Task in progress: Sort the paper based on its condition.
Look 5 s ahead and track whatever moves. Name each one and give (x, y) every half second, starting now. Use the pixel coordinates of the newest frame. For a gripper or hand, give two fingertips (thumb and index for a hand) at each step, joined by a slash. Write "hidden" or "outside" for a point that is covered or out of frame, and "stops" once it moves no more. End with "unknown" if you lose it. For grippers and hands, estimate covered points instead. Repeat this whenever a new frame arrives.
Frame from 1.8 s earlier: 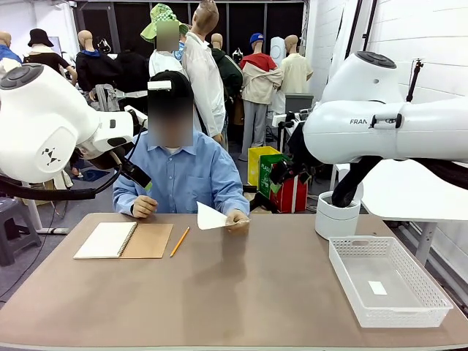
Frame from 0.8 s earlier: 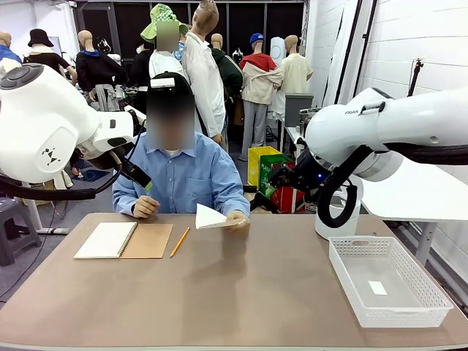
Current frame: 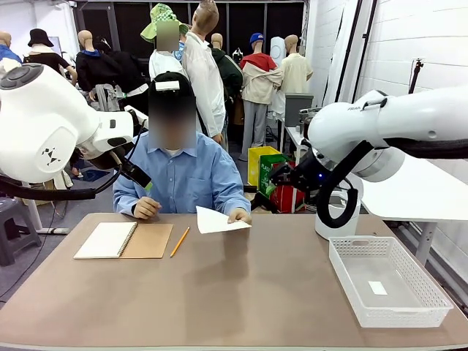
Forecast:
white sheet of paper: (218, 222) (220, 220) (222, 218) (223, 219) (224, 219) (225, 221) (226, 219) (226, 218) (240, 217) (263, 215) (286, 213)
hand on the right: (230, 222)/(228, 227) (231, 220)/(230, 225) (233, 219)/(232, 224) (234, 219)/(234, 224) (236, 219)/(235, 224) (236, 220)/(235, 225) (236, 218)/(235, 225) (235, 217)/(235, 225) (224, 219)/(226, 226) (205, 223)/(209, 228) (187, 227)/(193, 231)
robot's right gripper: (294, 208)/(268, 193) (283, 219)/(268, 192) (271, 233)/(263, 204) (264, 241)/(256, 212) (257, 237)/(250, 208) (249, 233)/(244, 209) (245, 226)/(243, 217) (243, 221)/(243, 221) (247, 197)/(247, 196) (280, 179)/(280, 178) (293, 194)/(293, 194)

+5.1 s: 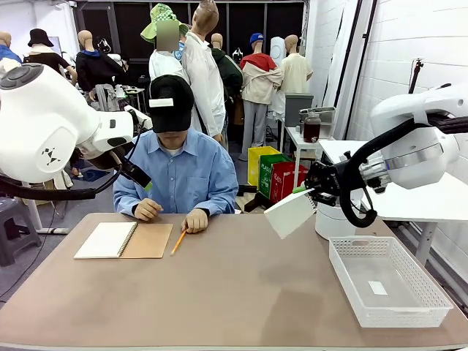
white sheet of paper: (291, 213) (297, 203) (327, 213) (359, 226) (376, 240) (374, 240) (371, 237) (372, 239) (369, 248) (369, 263) (370, 276)
orange pencil: (179, 241) (153, 215) (126, 217) (116, 222) (118, 222) (117, 221) (118, 220) (120, 220) (121, 218) stops
hand on the left: (161, 207)/(159, 214) (154, 207)/(155, 216) (135, 218)/(130, 222) (125, 219)/(119, 226) (126, 216)/(121, 227) (126, 214)/(120, 225) (124, 216)/(121, 225) stops
hand on the right: (183, 227)/(189, 231) (165, 209)/(168, 214) (153, 211)/(155, 219) (150, 220)/(149, 227) stops
robot's right gripper: (293, 194)/(293, 194) (299, 191)/(299, 191) (331, 199)/(331, 199) (363, 214)/(363, 214) (378, 232)/(378, 231) (376, 228)/(375, 228) (375, 227)/(375, 227) (373, 228)/(372, 228) (372, 235)/(372, 235) (372, 250)/(371, 250) (378, 267)/(377, 267)

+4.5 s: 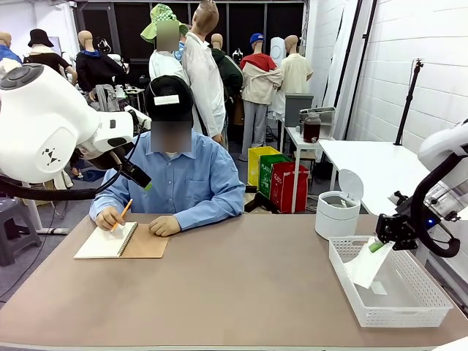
white sheet of paper: (369, 263) (370, 276) (370, 274) (380, 276) (390, 272) (385, 258) (381, 245) (379, 255) (377, 270) (376, 286) (376, 284)
robot's right gripper: (372, 250)/(371, 250) (378, 267)/(377, 267) (383, 275)/(375, 269) (403, 275)/(375, 260) (412, 270)/(376, 255) (407, 251)/(372, 237) (390, 228)/(360, 211) (379, 231)/(351, 214) (401, 286)/(367, 271) (403, 292)/(368, 279) (401, 293)/(365, 284)

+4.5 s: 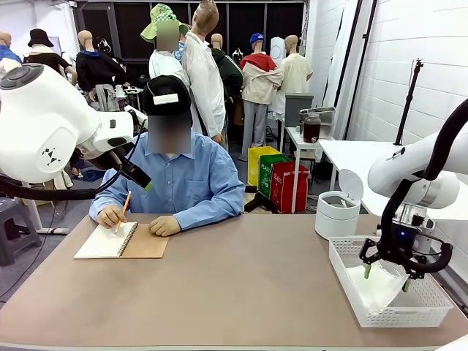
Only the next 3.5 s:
robot's right gripper: (403, 292)/(368, 279) (401, 293)/(365, 284) (403, 287)/(368, 284) (410, 277)/(377, 280) (413, 266)/(381, 271) (403, 259)/(369, 256) (392, 252)/(359, 246) (398, 255)/(364, 249)

